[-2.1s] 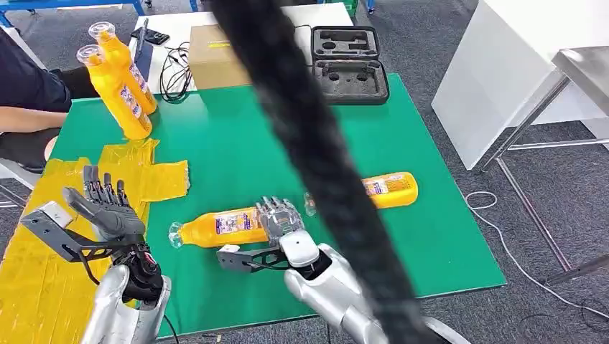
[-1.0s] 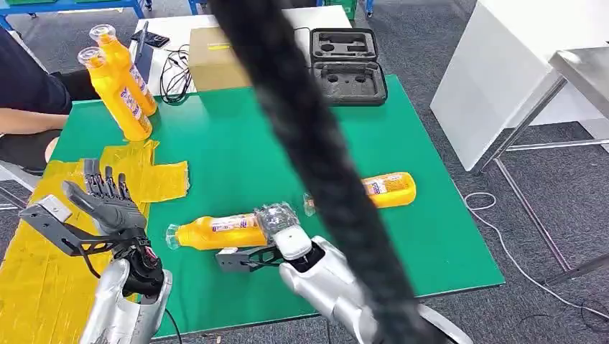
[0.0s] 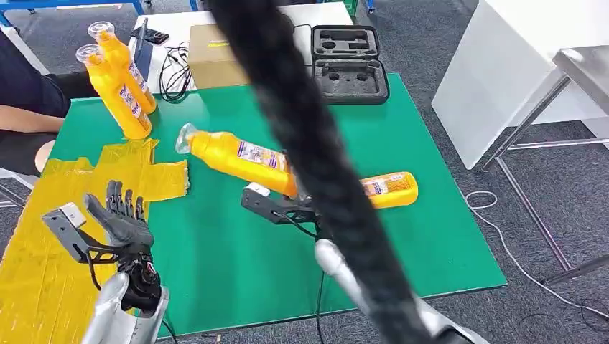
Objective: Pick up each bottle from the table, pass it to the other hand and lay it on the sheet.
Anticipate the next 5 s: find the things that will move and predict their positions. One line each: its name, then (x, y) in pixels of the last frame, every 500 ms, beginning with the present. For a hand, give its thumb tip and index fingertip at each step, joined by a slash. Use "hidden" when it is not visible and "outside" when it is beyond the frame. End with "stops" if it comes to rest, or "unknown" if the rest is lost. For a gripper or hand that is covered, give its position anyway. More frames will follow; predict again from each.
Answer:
orange bottle: (244, 160) (247, 136) (195, 164) (180, 174) (172, 180) (150, 200) (150, 203) (149, 206) (149, 207) (146, 202) (119, 198)
left robot hand: (88, 196)/(113, 181) (130, 184)/(145, 178) (168, 177)/(154, 171) (175, 175)/(150, 171) (170, 175)/(145, 172) (155, 179)/(131, 177) (152, 181)/(131, 176) (150, 184)/(131, 175) (149, 184)/(131, 174) (146, 180)/(126, 170) (127, 174)/(90, 162)
right robot hand: (293, 193)/(288, 154) (297, 181)/(294, 141) (245, 198)/(242, 155) (233, 205)/(229, 164) (226, 212)/(221, 171) (207, 234)/(202, 192) (206, 237)/(200, 195) (204, 240)/(198, 198) (203, 242)/(197, 200) (209, 236)/(205, 196) (228, 226)/(230, 190)

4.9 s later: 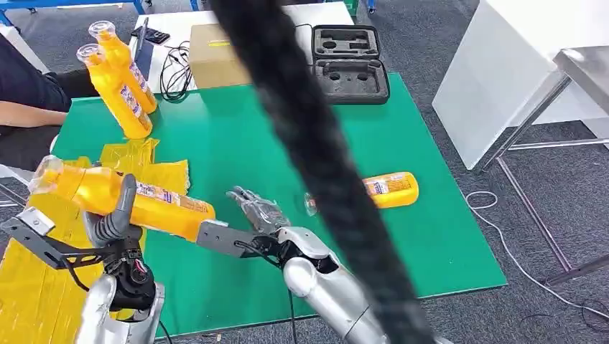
orange bottle: (128, 200) (84, 190) (68, 188) (78, 201) (100, 227) (120, 245) (139, 246) (142, 241) (141, 240) (118, 226) (53, 161)
left robot hand: (130, 176)/(100, 166) (115, 168)/(49, 144) (107, 172)/(37, 138) (116, 193)/(71, 153) (138, 225)/(117, 179) (157, 249)/(145, 199) (190, 261)/(176, 210) (165, 228)/(143, 197) (102, 201)/(104, 172) (68, 198)/(92, 161) (57, 201)/(83, 162)
right robot hand: (226, 228)/(228, 193) (236, 217)/(237, 180) (243, 205)/(245, 167) (242, 200)/(245, 162) (233, 207)/(237, 168) (226, 212)/(231, 172) (225, 215)/(229, 175) (231, 210)/(234, 170) (248, 203)/(254, 161) (297, 202)/(305, 165) (357, 206)/(363, 173)
human hand: outside outside outside outside outside outside (72, 77)/(81, 84) (70, 127)/(78, 135) (91, 204)/(91, 220) (90, 212)/(83, 239) (45, 153)/(51, 185)

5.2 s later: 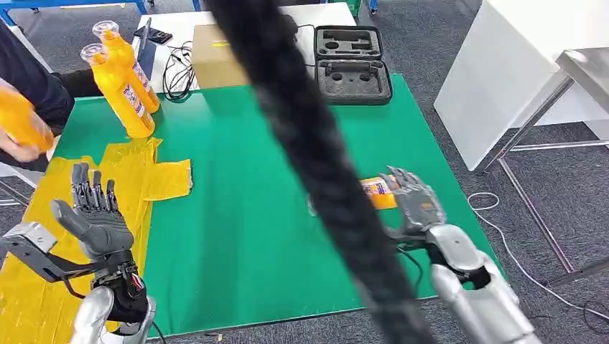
orange bottle: (15, 116) (55, 94) (87, 76) stops
left robot hand: (55, 202)/(80, 163) (53, 201)/(78, 162) (51, 200)/(77, 161) (53, 196)/(80, 156) (56, 193)/(83, 154) (62, 188)/(88, 149) (66, 183)/(91, 144) (66, 177)/(91, 139) (69, 176)/(95, 138) (71, 173)/(97, 136) (73, 171)/(99, 134)
right robot hand: (377, 209)/(382, 175) (427, 204)/(427, 169) (463, 199)/(460, 162) (447, 196)/(446, 159) (438, 198)/(435, 163) (419, 198)/(415, 164) (397, 204)/(392, 170) (389, 206)/(383, 173) (388, 206)/(383, 172) (390, 207)/(385, 175) (391, 208)/(387, 178)
human hand: (19, 119)/(38, 152) (62, 108)/(80, 131) (91, 102)/(105, 116) (65, 115)/(70, 120) (64, 116)/(69, 121) (64, 116)/(69, 120) (64, 115)/(69, 120) (65, 113)/(71, 117) stops

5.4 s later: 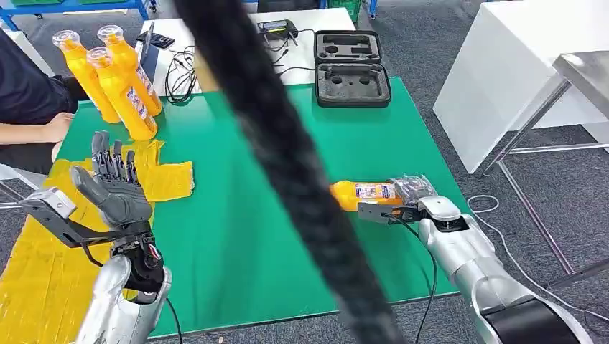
orange bottle: (367, 196) (354, 188) (341, 181) (328, 172) (299, 153) (252, 133) (230, 142) (208, 151) (189, 159) (183, 162) (167, 176)
left robot hand: (74, 169)/(101, 132) (83, 178)/(110, 143) (91, 186)/(118, 155) (103, 190)/(129, 162) (141, 184)/(153, 162) (186, 177)/(165, 156) (189, 177)/(163, 158) (193, 177)/(161, 160) (194, 177)/(159, 162) (186, 177)/(152, 163) (174, 178)/(137, 161)
right robot hand: (392, 208)/(388, 181) (380, 204)/(375, 171) (369, 199)/(363, 162) (358, 194)/(352, 153) (335, 183)/(332, 141) (293, 174)/(295, 134) (271, 178)/(271, 138) (249, 182)/(247, 143) (230, 185)/(228, 147) (225, 189)/(222, 150) (212, 203)/(207, 164)

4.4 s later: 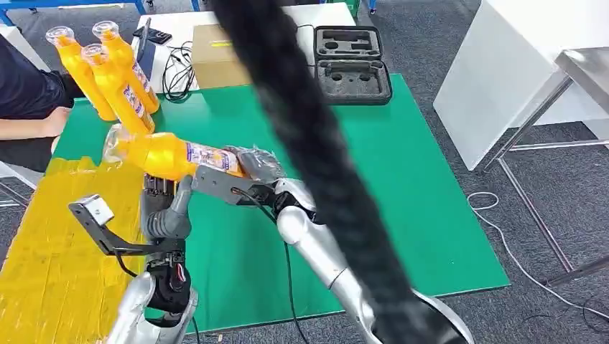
orange bottle: (186, 160) (170, 173) (155, 186) (143, 197) (141, 197) (141, 195) (144, 190) (138, 185) (94, 176) (67, 172) (61, 170)
left robot hand: (188, 177)/(155, 163) (176, 178)/(140, 162) (164, 179)/(125, 160) (154, 179)/(115, 158) (152, 179)/(121, 157) (150, 177)/(124, 157) (153, 171)/(127, 150) (146, 165)/(116, 144) (107, 153)/(65, 135) (84, 148)/(36, 131) (88, 162)/(52, 128)
right robot hand: (227, 186)/(225, 147) (215, 201)/(210, 161) (202, 215)/(196, 174) (192, 226)/(184, 185) (191, 226)/(182, 185) (191, 225)/(180, 182) (192, 220)/(191, 174) (198, 218)/(199, 175) (226, 218)/(225, 178) (247, 218)/(247, 179) (251, 217)/(251, 177)

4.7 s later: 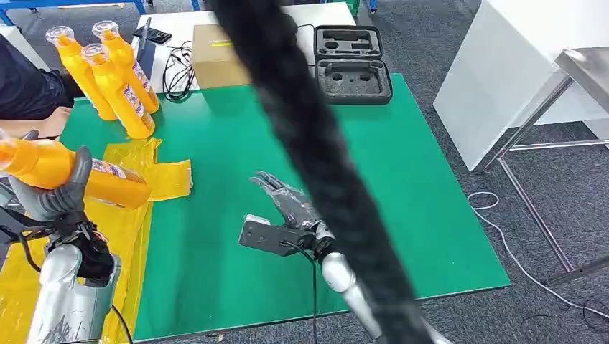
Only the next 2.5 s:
orange bottle: (67, 172) (57, 169) (61, 182) (80, 204) (103, 224) (114, 239)
left robot hand: (84, 148)/(35, 132) (91, 171)/(64, 126) (104, 191)/(90, 138) (121, 211)/(115, 163) (139, 233)/(139, 187) (150, 245)/(148, 202)
right robot hand: (249, 218)/(250, 179) (253, 216)/(251, 176) (252, 213)/(249, 171) (249, 211)/(245, 170) (245, 211)/(240, 171) (244, 212)/(239, 172)

